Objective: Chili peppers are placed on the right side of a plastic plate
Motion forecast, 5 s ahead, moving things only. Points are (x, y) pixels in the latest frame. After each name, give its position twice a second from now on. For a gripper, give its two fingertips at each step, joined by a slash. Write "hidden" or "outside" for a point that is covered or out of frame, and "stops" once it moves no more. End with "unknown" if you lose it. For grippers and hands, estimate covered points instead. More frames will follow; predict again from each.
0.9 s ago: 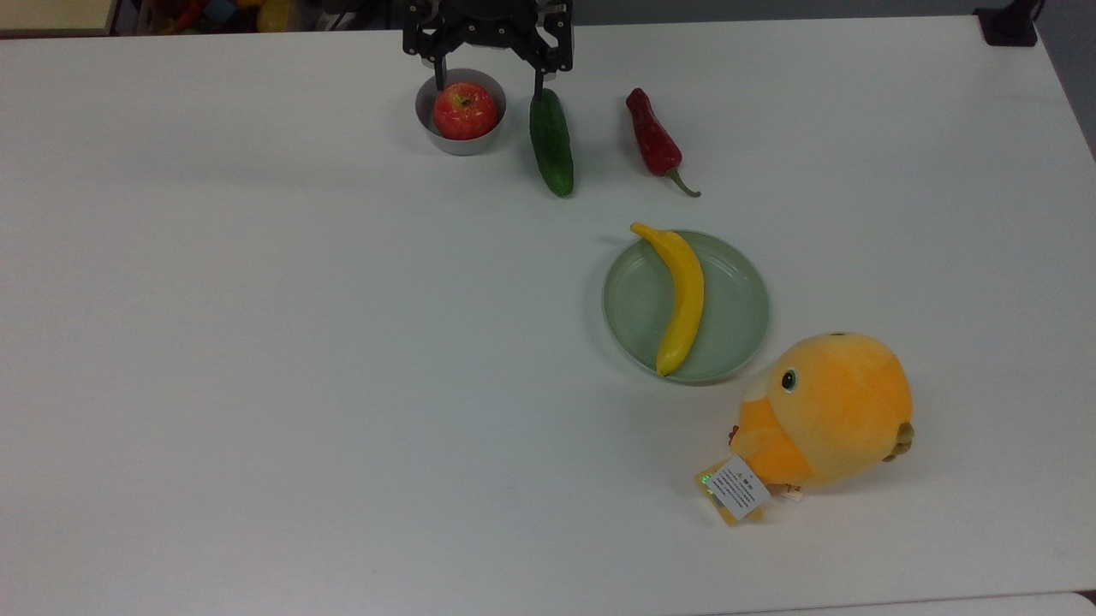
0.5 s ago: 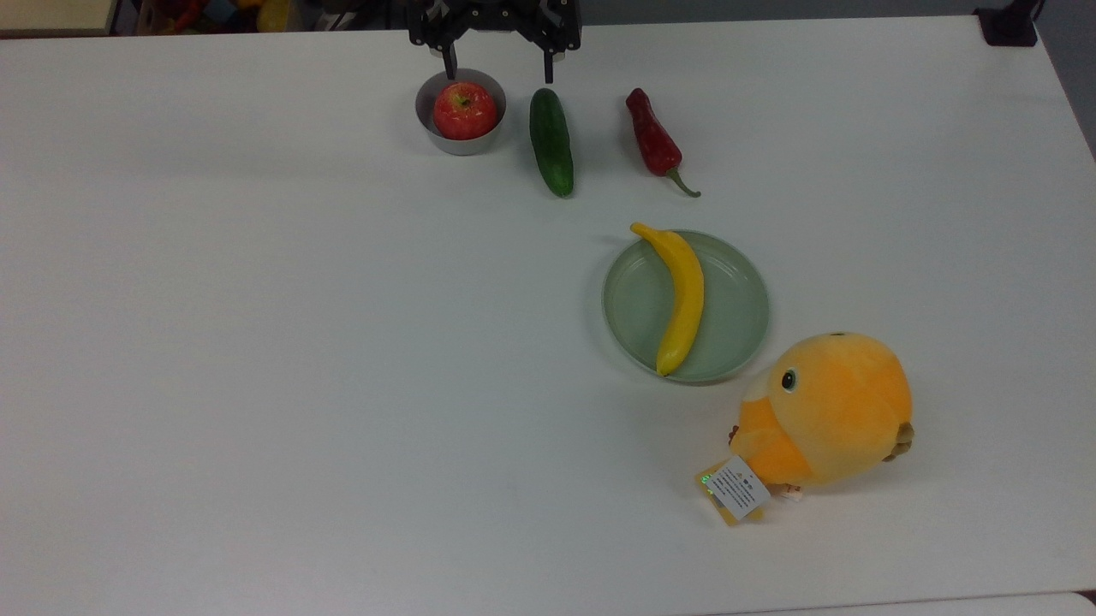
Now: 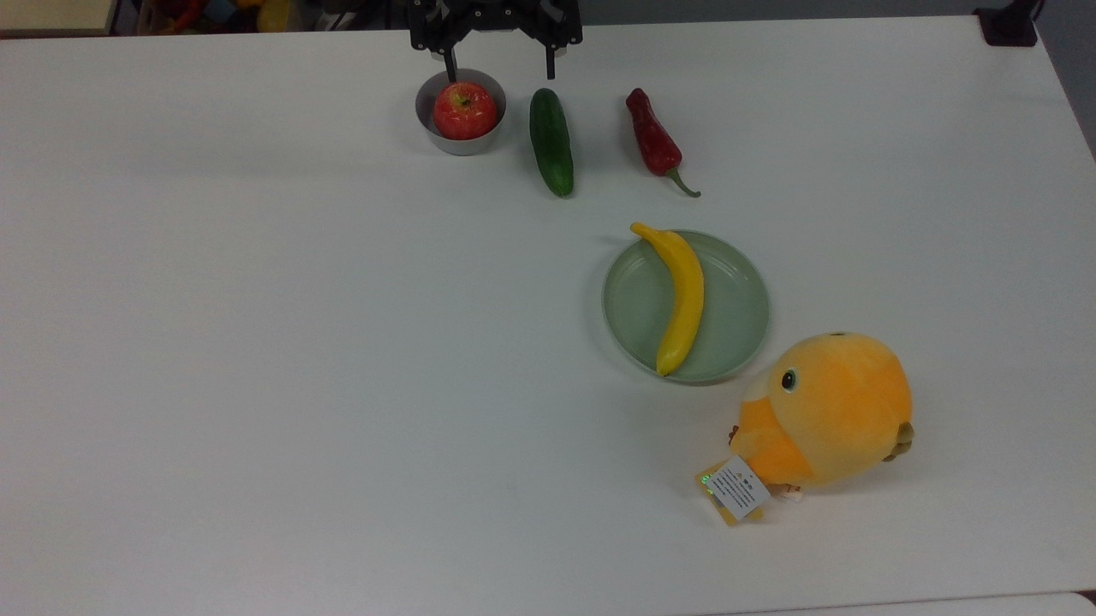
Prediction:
red chili pepper: (656, 142) (656, 142) (656, 142) (656, 142) (656, 142) (659, 149) (645, 170) (605, 227) (581, 286) (581, 308) (569, 323)
gripper: (458, 74)/(546, 72) (497, 81)/(581, 75) (578, 78)/(651, 68) (618, 116)/(685, 109) (623, 130)/(686, 121) (642, 141)/(668, 137) (646, 159)/(676, 156) (570, 213)/(605, 214) (563, 288)/(596, 289) (556, 299)/(592, 300) (529, 295)/(604, 296)

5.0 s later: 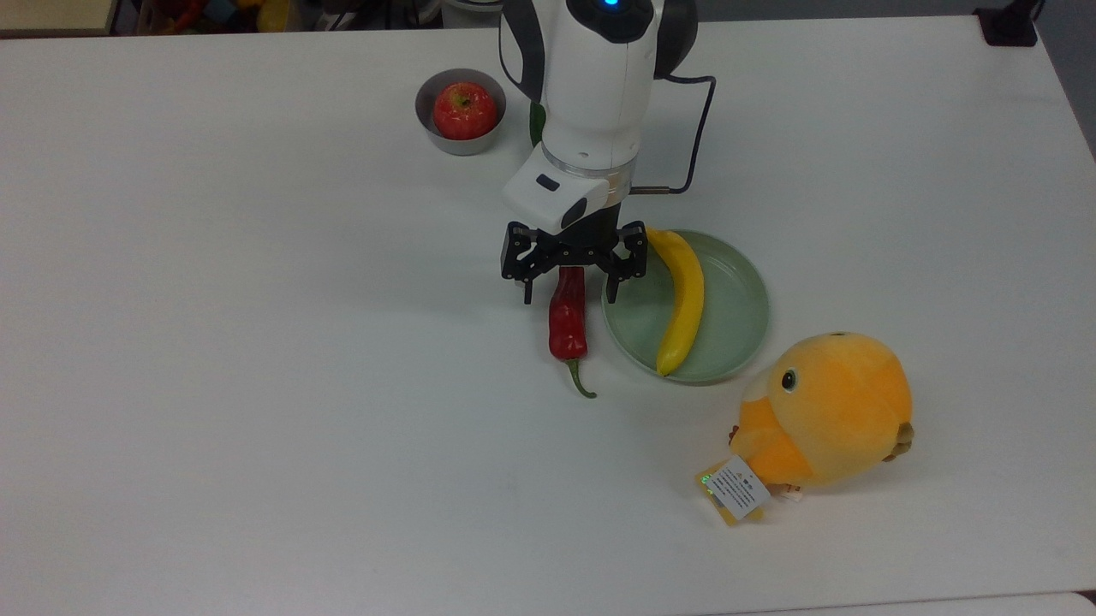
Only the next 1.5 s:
gripper: (529, 295)/(604, 296) (522, 255)/(602, 258) (521, 113)/(608, 121) (480, 86)/(568, 100)

